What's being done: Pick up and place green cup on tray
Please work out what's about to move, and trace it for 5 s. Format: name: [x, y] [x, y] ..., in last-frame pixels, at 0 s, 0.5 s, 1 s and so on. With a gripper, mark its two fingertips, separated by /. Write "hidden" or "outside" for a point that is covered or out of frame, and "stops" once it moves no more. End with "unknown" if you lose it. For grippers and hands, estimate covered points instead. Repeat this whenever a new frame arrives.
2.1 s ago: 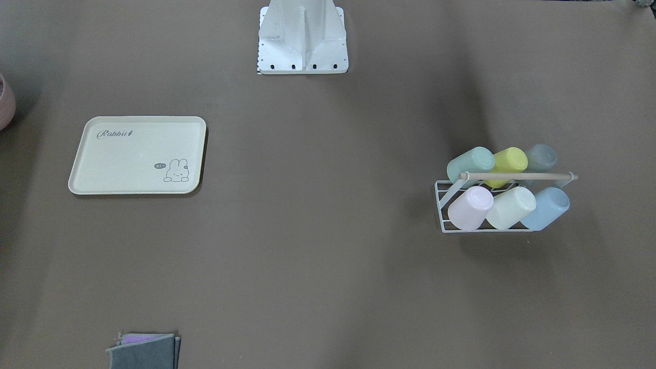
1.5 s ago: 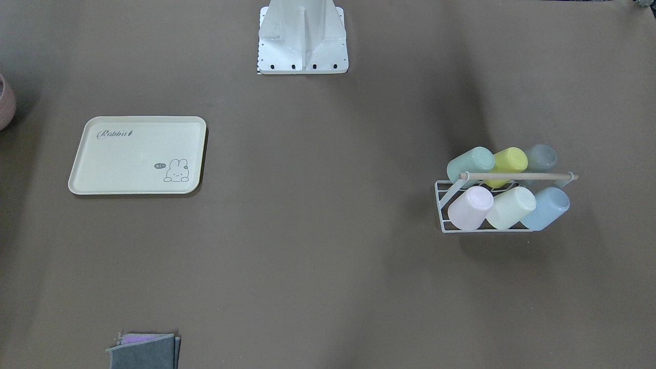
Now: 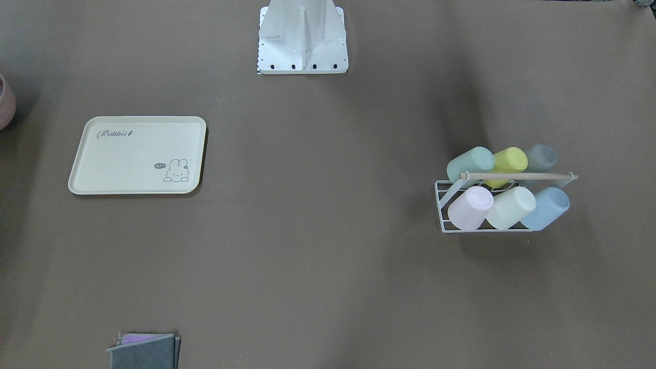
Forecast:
robot's left gripper: outside outside outside/[635, 134] [612, 157]/[565, 146] [523, 146]/[480, 127] [458, 127]/[432, 103] [452, 130]/[447, 103] [447, 138]/[452, 109] [448, 149]/[459, 121] [445, 153]/[459, 126] [450, 162]/[464, 137]
robot's right gripper: outside outside outside outside [49, 165]/[12, 166] [67, 151]/[31, 154] [79, 154]/[44, 156] [95, 152]/[61, 153] [95, 153]/[67, 154] [92, 155]/[69, 156] [90, 157]/[71, 157]

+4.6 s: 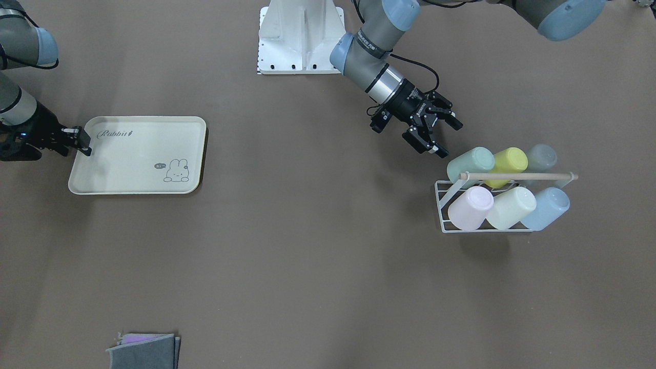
white rabbit tray: [138, 155] [137, 155] [137, 155] [141, 162] [146, 173] [166, 186] [233, 210] [284, 199] [301, 190] [302, 189] [292, 199]
green cup: [470, 165] [470, 165] [470, 165] [471, 165] [472, 166] [473, 166] [474, 166] [475, 165] [479, 157] [481, 147] [476, 136]
robot's left gripper: [447, 155]/[460, 129] [450, 164]/[464, 140] [453, 171]/[469, 147] [455, 175]/[473, 152] [459, 176]/[477, 153] [466, 176]/[482, 154] [471, 176]/[484, 159] [472, 176]/[484, 159] [476, 169]/[489, 151] [482, 156]/[494, 137] [472, 141]/[485, 120]
robot's right gripper: [91, 155]/[69, 156] [89, 158]/[72, 158] [83, 158]/[81, 158] [81, 158]/[79, 158] [71, 155]/[70, 155] [97, 192]/[95, 192] [168, 211]/[166, 212] [229, 195]/[227, 195] [245, 189]/[243, 189] [243, 190]/[241, 190] [225, 208]/[224, 209]

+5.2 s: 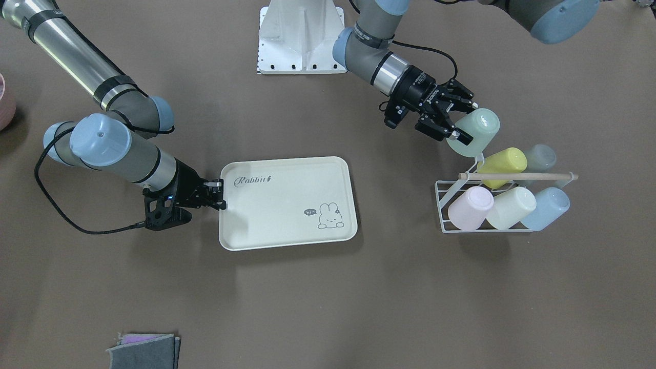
white rabbit tray: [288, 203] [297, 213] [307, 223] [308, 226] stops
green cup: [474, 132] [429, 141] [386, 150] [360, 169] [331, 187] [300, 206] [288, 210] [293, 212] [300, 217] [307, 222] [310, 223]
robot's left gripper: [462, 136]/[474, 117] [426, 135]/[424, 123] [400, 150]/[384, 144] [378, 163]/[354, 163] [348, 194]/[319, 192] [313, 215]/[282, 210] [305, 213]/[275, 209] [312, 217]/[283, 216] [320, 225]/[292, 224] stops
robot's right gripper: [226, 214]/[224, 215] [237, 226]/[235, 227] [242, 228]/[240, 229] [244, 229]/[242, 229] [250, 231]/[229, 236] [223, 236]/[187, 244] [145, 218]/[103, 229] [28, 184]/outside outside outside outside

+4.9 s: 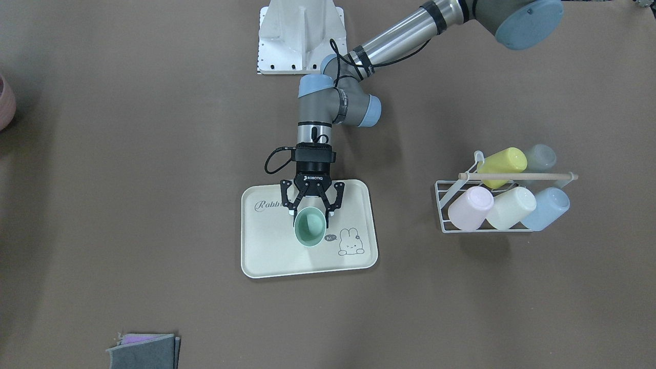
robot's left gripper: [324, 227]/[296, 226] [322, 224]/[295, 222] [327, 216]/[291, 213] [327, 207]/[290, 203] [325, 196]/[287, 190] [339, 180]/[298, 170] [403, 196]/[358, 181] [562, 216]/[512, 210] [654, 174]/[609, 168] outside outside

